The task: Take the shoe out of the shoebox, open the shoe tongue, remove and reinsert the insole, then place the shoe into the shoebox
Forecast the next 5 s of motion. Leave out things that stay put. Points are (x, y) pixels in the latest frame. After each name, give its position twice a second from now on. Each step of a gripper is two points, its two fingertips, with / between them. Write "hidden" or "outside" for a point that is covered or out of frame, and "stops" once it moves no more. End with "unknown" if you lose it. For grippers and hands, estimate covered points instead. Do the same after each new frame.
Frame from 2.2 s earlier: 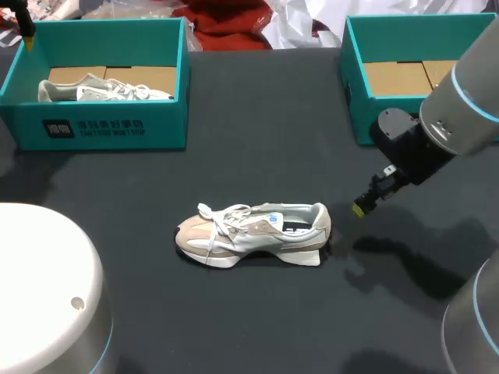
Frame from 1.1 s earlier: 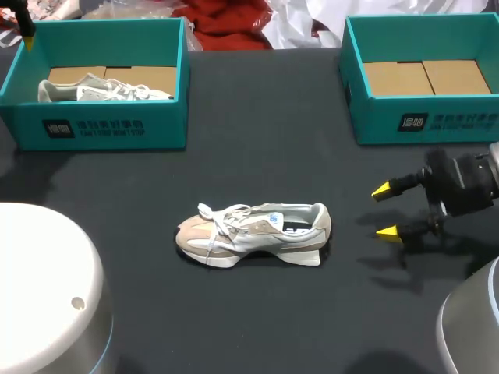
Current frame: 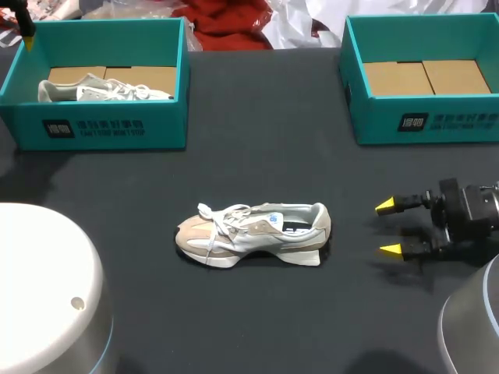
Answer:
robot's right gripper: (379, 251)/(376, 215) (381, 255)/(377, 219) (373, 254)/(371, 219) (366, 253)/(365, 219) (352, 254)/(352, 220) (336, 255)/(338, 220) (324, 256)/(325, 221) (315, 254)/(316, 219) (306, 257)/(307, 222) (299, 257)/(300, 222) (297, 254)/(298, 223)

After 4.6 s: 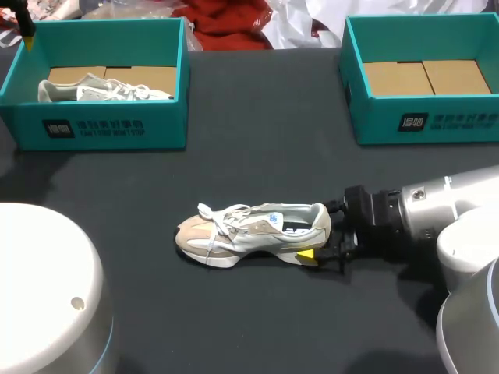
robot's left gripper: (26, 48)/outside (26, 48)/outside (26, 48)/outside (26, 48)/outside (34, 56)/outside (49, 78)/(4, 91) (71, 80)/(33, 99) (93, 101)/(77, 127) (108, 126)/(115, 153) (118, 142)/(139, 174) (161, 183)/(202, 200)

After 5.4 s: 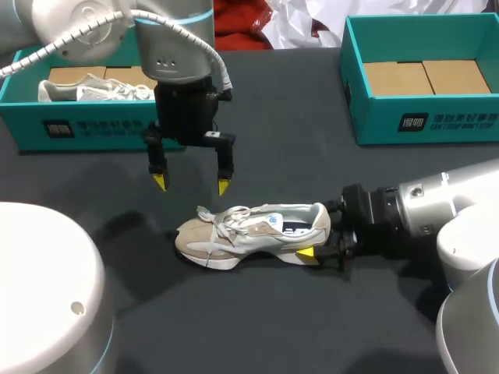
robot's left gripper: (170, 188)/(219, 192) (199, 206)/(248, 207) (211, 201)/(259, 207) (239, 207)/(287, 212) (246, 212)/(291, 218) (253, 216)/(295, 223) (243, 221)/(283, 231) (240, 220)/(275, 230) (241, 217)/(268, 225) (239, 215)/(259, 221) (249, 211)/(251, 211)

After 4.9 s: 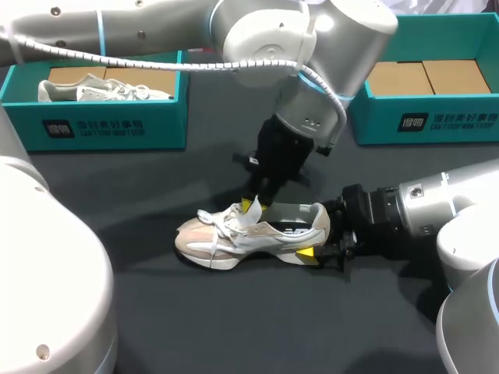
robot's left gripper: (246, 211)/(251, 213) (232, 205)/(233, 205) (193, 213)/(194, 212) (179, 231)/(188, 229) (162, 237)/(182, 236) (169, 218)/(192, 218) (186, 186)/(210, 189) (216, 174)/(234, 184) (253, 179)/(253, 180) (270, 189)/(270, 189) (274, 199)/(274, 199)

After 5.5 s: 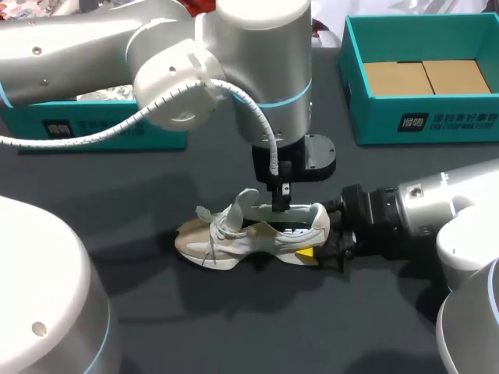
blue and black insole: (256, 235) (256, 235) (256, 235) (256, 235) (256, 235) (256, 235) (256, 233) (255, 229) (253, 224) (255, 220) (267, 216)
robot's left gripper: (282, 213)/(282, 213) (286, 221)/(286, 222) (285, 226)/(285, 226) (283, 235)/(283, 235) (272, 244)/(271, 245) (270, 236)/(268, 252) (267, 228)/(268, 238) (266, 230)/(266, 233) (258, 221)/(258, 222) (265, 213)/(265, 214) (282, 207)/(283, 208)

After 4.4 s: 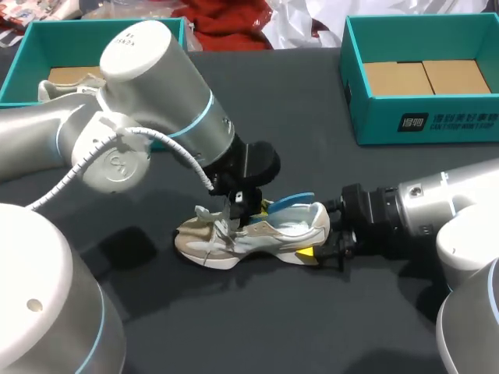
blue and black insole: (253, 221) (267, 216) (270, 218) (273, 219) (273, 219) (272, 216) (277, 212) (295, 199) (304, 182) (295, 165) (286, 148)
robot's left gripper: (262, 215)/(262, 216) (280, 207)/(280, 208) (286, 200)/(288, 216) (284, 199)/(287, 220) (288, 203)/(291, 229) (295, 206)/(297, 227) (307, 207)/(307, 210) (324, 195)/(324, 197) (332, 180)/(332, 182) (336, 164)/(336, 166) (320, 124)/(320, 126)

